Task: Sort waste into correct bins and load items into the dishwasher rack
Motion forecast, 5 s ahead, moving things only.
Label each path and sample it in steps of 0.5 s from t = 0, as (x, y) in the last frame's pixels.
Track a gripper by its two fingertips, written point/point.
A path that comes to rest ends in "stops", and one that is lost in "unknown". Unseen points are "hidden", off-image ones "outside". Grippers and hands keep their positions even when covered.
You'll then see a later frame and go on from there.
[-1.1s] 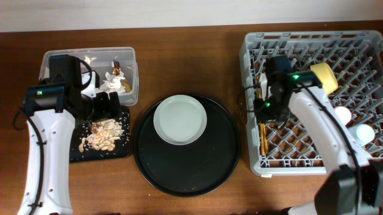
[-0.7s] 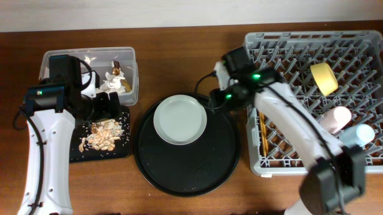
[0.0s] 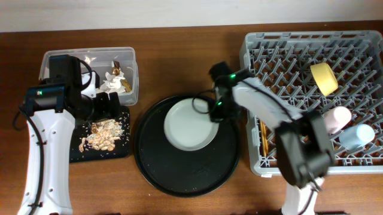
pale grey plate: (191, 124) (280, 54) (288, 62) (296, 69) stops
robot's left gripper: (91, 118)/(121, 110) (91, 118)/(121, 110) (91, 117)/(121, 109) (111, 127)/(143, 125) (93, 143)/(130, 144) (93, 143)/(130, 144) (94, 144)/(130, 145) (94, 144)/(130, 145) (97, 148)/(131, 149) (106, 136)/(138, 138) (106, 136)/(138, 138)
robot's right gripper: (215, 123)/(216, 123) (343, 54)/(343, 54) (311, 68)/(326, 69) (273, 109)/(305, 112) (277, 143)/(311, 143) (281, 140)/(316, 139) (270, 130)/(301, 129) stops

